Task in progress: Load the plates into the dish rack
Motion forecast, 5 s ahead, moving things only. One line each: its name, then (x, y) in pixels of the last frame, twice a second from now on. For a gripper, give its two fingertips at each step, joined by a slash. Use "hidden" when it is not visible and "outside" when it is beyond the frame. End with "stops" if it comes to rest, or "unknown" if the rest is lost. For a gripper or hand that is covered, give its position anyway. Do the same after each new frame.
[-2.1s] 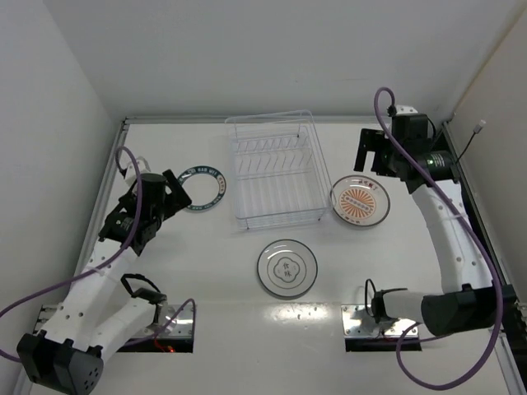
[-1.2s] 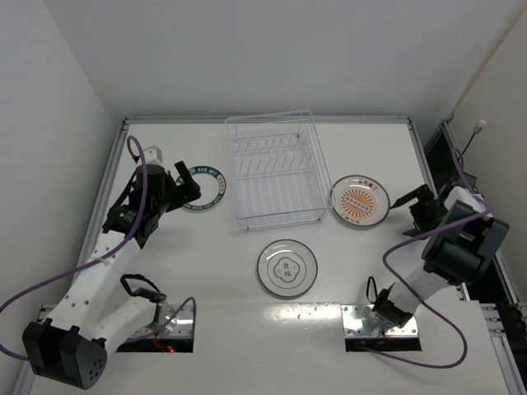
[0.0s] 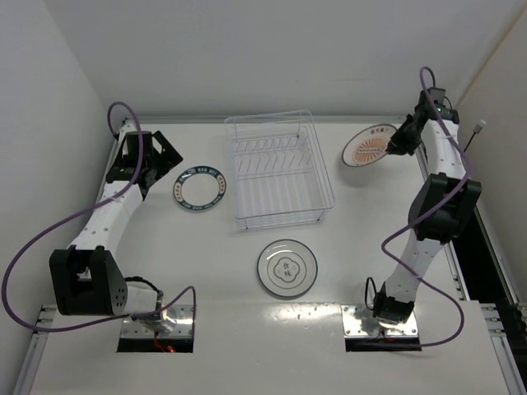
orange sunburst plate: (370, 145) (322, 125) (312, 134) (305, 141) stops
white plate with thin black rim: (287, 268) (287, 268) (287, 268) (287, 268) (287, 268) (287, 268) (286, 266) (290, 246) (312, 183) (304, 114) (292, 119)
robot's left gripper: (155, 174)/(177, 157) (155, 171)/(178, 154) (149, 169)/(174, 153) (154, 171)/(178, 155) (167, 181)/(189, 166) (177, 191)/(203, 181) (184, 191)/(212, 185) (168, 191)/(198, 186) (169, 193)/(200, 190) (164, 184)/(196, 180) (166, 177)/(199, 175)
robot's right gripper: (387, 149)/(387, 149) (345, 123)/(346, 123) (327, 126)/(327, 126) (308, 142)/(328, 140) (358, 194)/(378, 211) (324, 269)/(340, 281) (299, 270)/(304, 274) (314, 256)/(314, 256) (334, 183)/(334, 183) (322, 116)/(322, 116) (306, 119)/(306, 119)

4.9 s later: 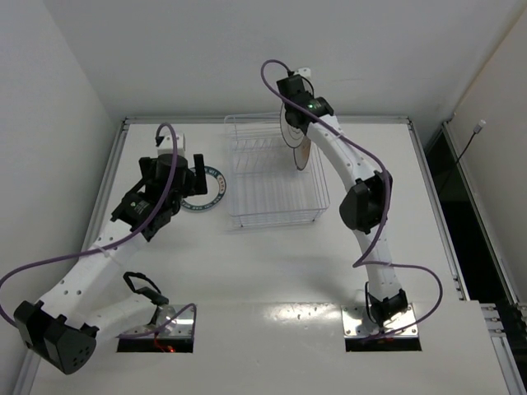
white plate with thin black rim: (292, 119) hidden hidden hidden hidden hidden (296, 142) stops
plate with green lettered rim: (199, 188) (199, 188) (199, 188) (199, 188) (199, 188) (199, 188) (199, 188) (199, 188) (200, 188) (214, 178) (214, 172)
robot's left gripper: (167, 178)/(200, 176) (167, 176)/(200, 175) (171, 177)/(204, 176) (168, 176)/(201, 175) (168, 177)/(201, 176) (168, 177)/(201, 176) (168, 178)/(201, 177) (160, 189)/(191, 181) (155, 193)/(169, 171) (190, 188)/(193, 181) (197, 183)/(197, 183)
robot's right gripper: (308, 118)/(308, 118) (304, 117)/(304, 117) (308, 118)/(308, 118) (304, 121)/(304, 121) (305, 118)/(305, 118) (304, 118)/(304, 118) (300, 133)/(301, 133) (290, 132)/(319, 129) (266, 113)/(290, 108) (305, 122)/(325, 124) (307, 125)/(326, 129)

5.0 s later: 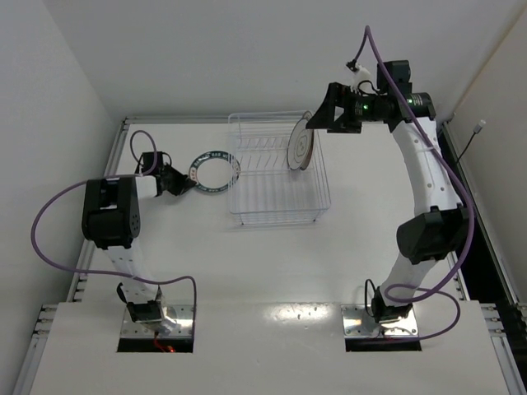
plate with green lettered rim: (214, 172) (199, 150) (205, 133) (246, 122) (262, 119) (275, 125) (310, 102) (301, 139) (291, 147) (295, 144) (296, 144)
robot's left gripper: (196, 183)/(196, 183) (181, 153)/(181, 153) (170, 117)/(170, 117) (218, 124)/(218, 124) (235, 122)/(235, 122) (250, 127)/(250, 127) (193, 141)/(205, 125) (186, 155)/(199, 139) (187, 156)/(200, 140) (189, 157)/(203, 141) (191, 164)/(208, 150)
robot's right gripper: (307, 126)/(326, 130) (305, 127)/(322, 130) (305, 115)/(314, 125) (294, 113)/(296, 124) (296, 129)/(304, 141) (287, 133)/(287, 133) (320, 105)/(321, 106) (308, 139)/(309, 139) (298, 146)/(300, 145) (285, 143)/(312, 139) (305, 141)/(335, 139)

